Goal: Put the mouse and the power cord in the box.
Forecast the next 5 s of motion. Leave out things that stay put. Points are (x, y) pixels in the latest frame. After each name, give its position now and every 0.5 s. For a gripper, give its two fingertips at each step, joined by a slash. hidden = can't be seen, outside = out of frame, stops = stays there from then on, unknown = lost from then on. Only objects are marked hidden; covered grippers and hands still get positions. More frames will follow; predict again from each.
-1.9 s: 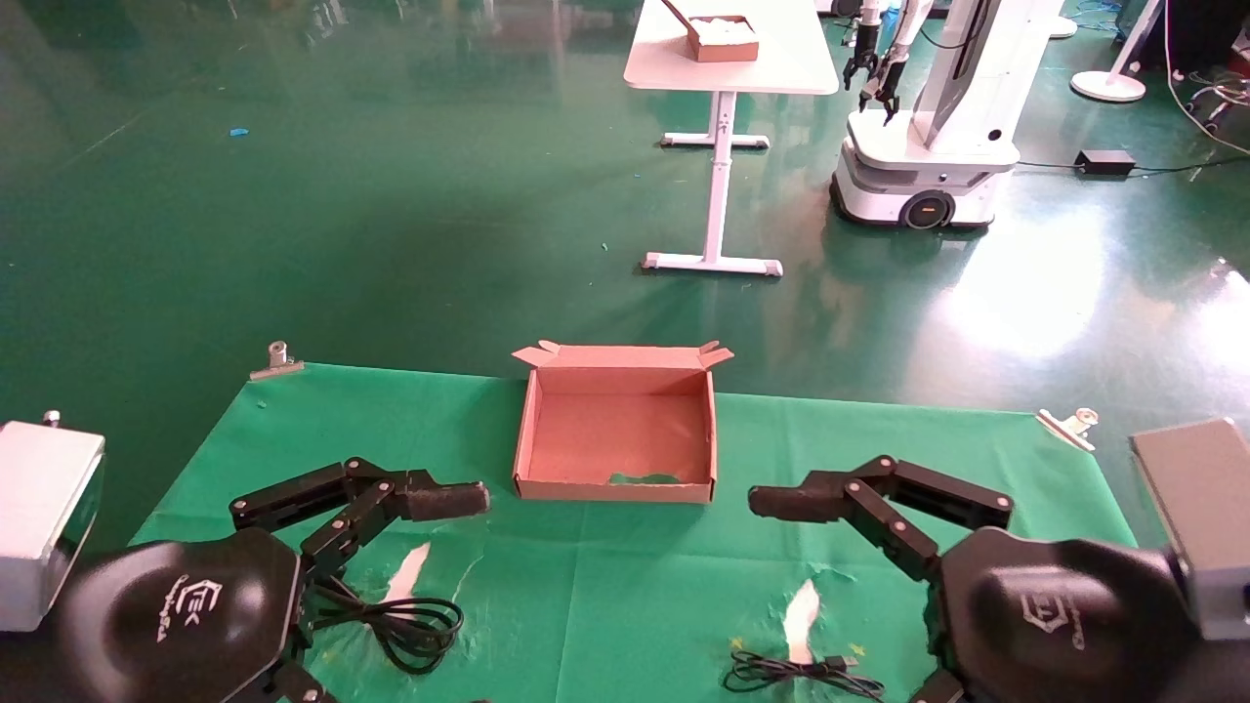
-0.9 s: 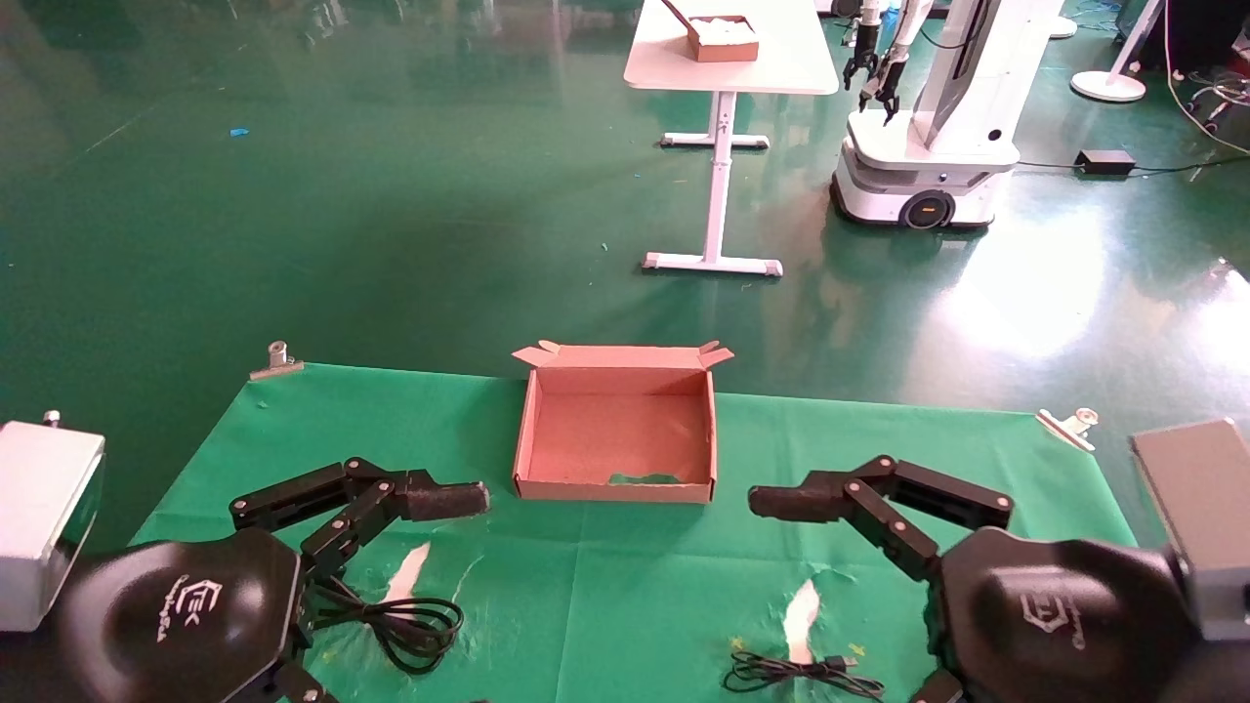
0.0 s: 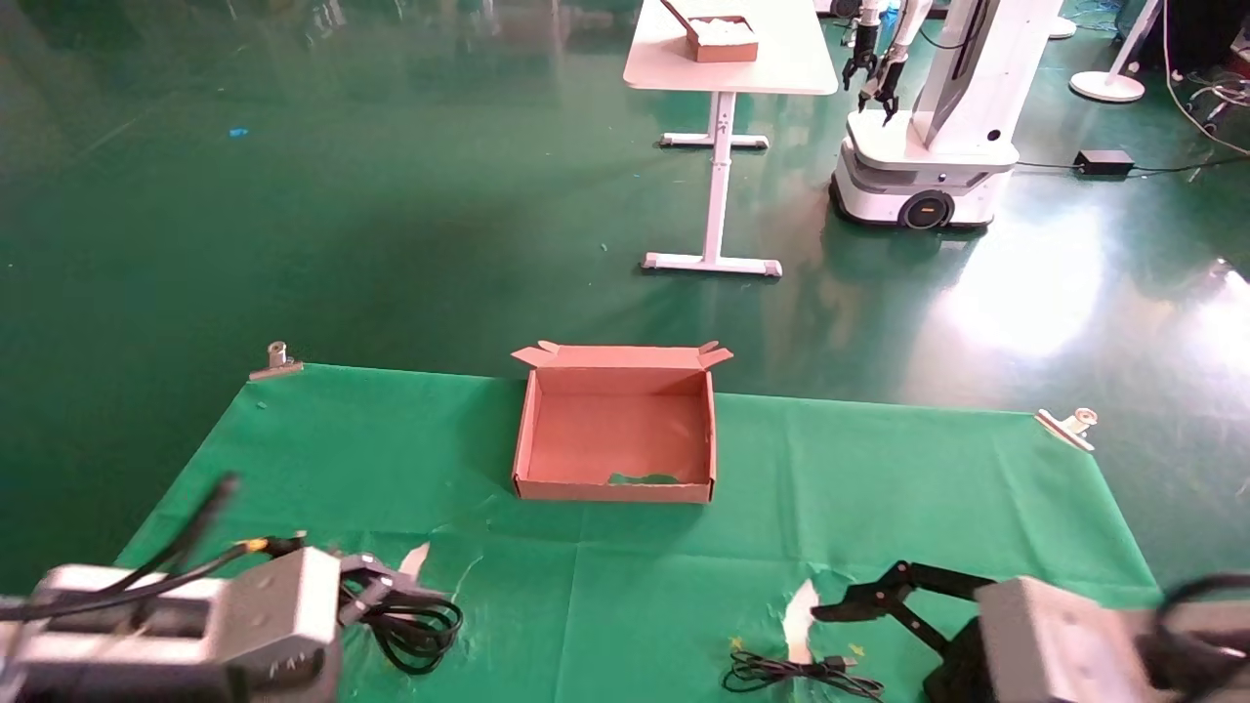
black coiled power cord: (371, 625) (371, 625) (371, 625) (371, 625) (371, 625) (371, 625) (371, 625) (375, 621) (379, 607) (381, 590) (376, 569)
robot's left gripper: outside/(448, 622) (398, 701)/(405, 600) (373, 634)/(384, 553) (361, 627)/(375, 550) (366, 623)/(380, 547) (366, 623)/(380, 547) (366, 622)/(380, 547) (367, 621)/(381, 548) (371, 612)/(382, 557) (377, 596)/(381, 573) (372, 578)/(374, 567)
robot's right gripper: outside/(820, 609) outside/(836, 608) outside/(857, 618) outside/(868, 630) outside/(895, 654) outside/(856, 619) outside/(804, 619) outside/(801, 623) (818, 699)/(800, 632) (809, 681)/(802, 652) (807, 659)/(805, 651)

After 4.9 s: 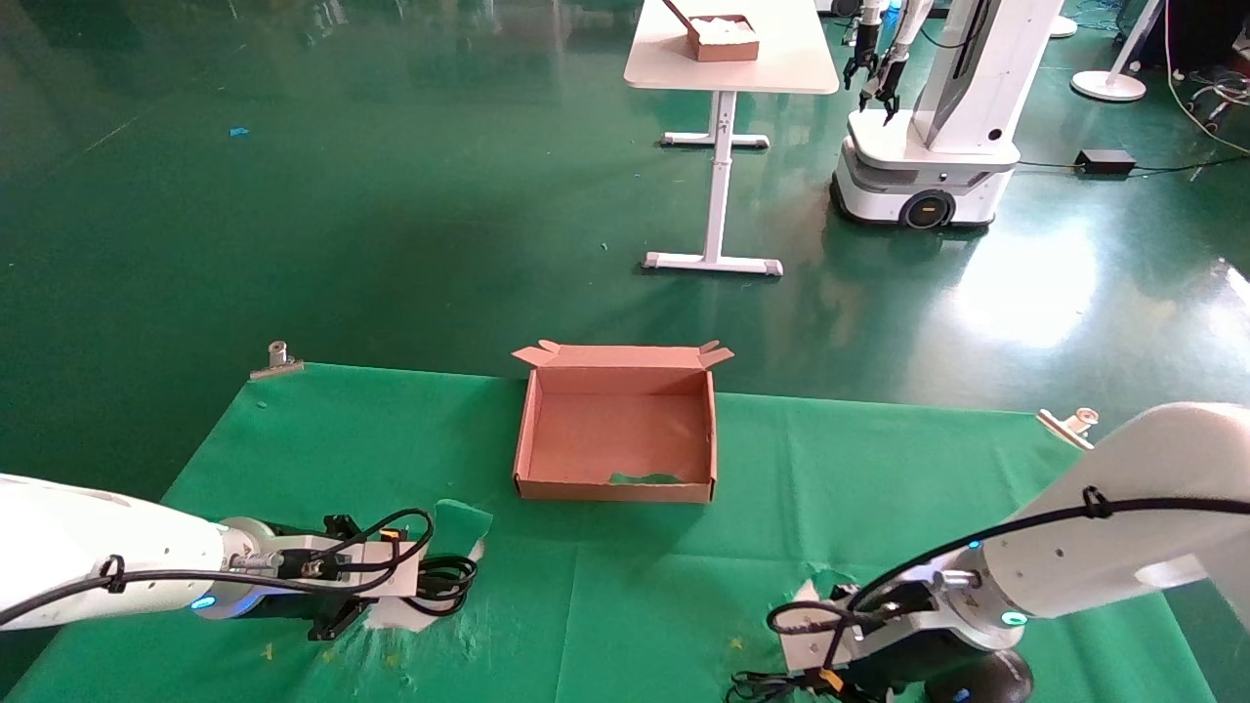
black coiled power cord: (381, 590) (355, 486) (508, 429) (596, 397) (609, 433) (621, 459) stops
black wired mouse: (922, 681) (934, 625) (958, 494) (965, 430) (940, 435) (893, 414) (747, 389) (645, 410) (637, 428) (643, 445) (641, 459)
robot's left gripper: (376, 586)/(378, 575) (384, 479)/(384, 468) (563, 376)/(562, 365) (586, 395)/(587, 386) (587, 399)/(588, 383) (480, 349)/(474, 311) (335, 338)/(311, 278) stops
robot's right gripper: (806, 670)/(803, 659) (833, 538)/(832, 532) (906, 379)/(906, 373) (970, 342)/(970, 335) (953, 328)/(953, 322) (902, 333)/(902, 326) (745, 303)/(744, 297) (629, 332)/(627, 327) (628, 353)/(627, 348) (630, 357)/(627, 346) (633, 390)/(626, 353)

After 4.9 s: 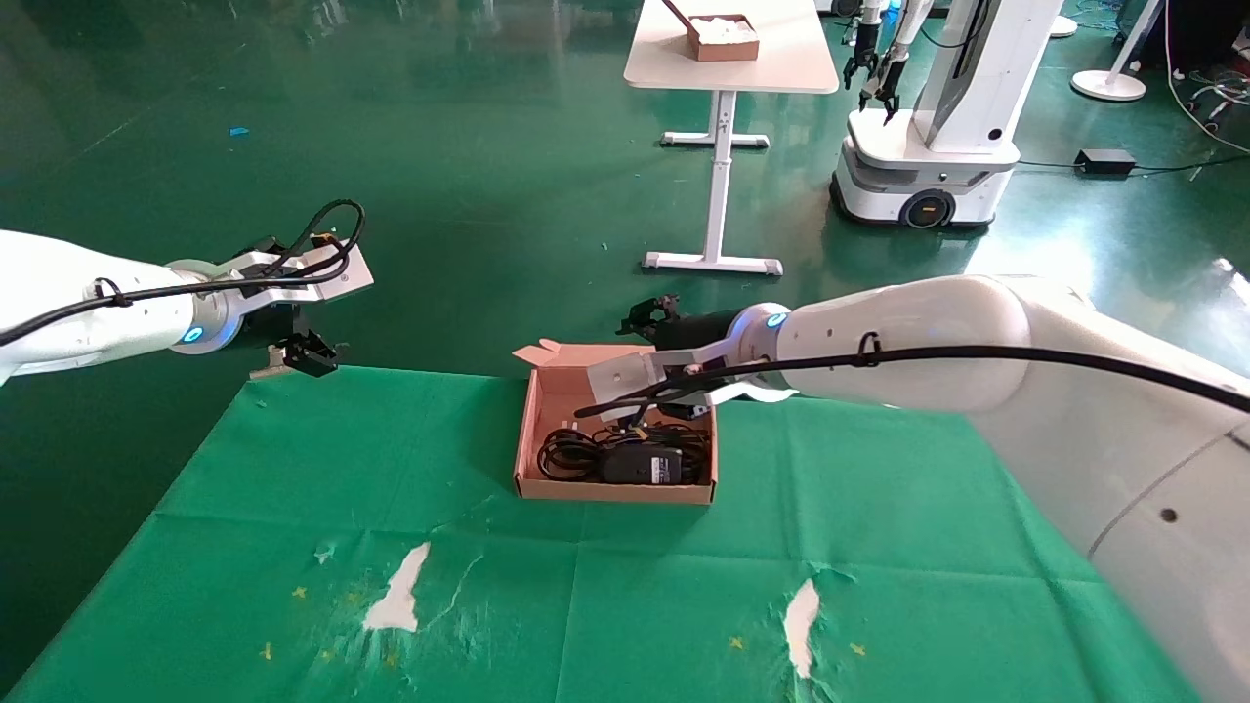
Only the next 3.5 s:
robot's left gripper: (332, 342)/(306, 275) (332, 342)/(306, 275) (345, 355)/(317, 289) (439, 438)/(406, 379) (514, 484)/(478, 424) (535, 517)/(503, 438) (490, 647)/(480, 498) outside/(464, 539)
robot's right gripper: (633, 377)/(626, 346) (626, 459)/(629, 396) (624, 511)/(648, 427) (658, 546)/(688, 444) (738, 636)/(755, 486) (762, 673)/(772, 504) stops

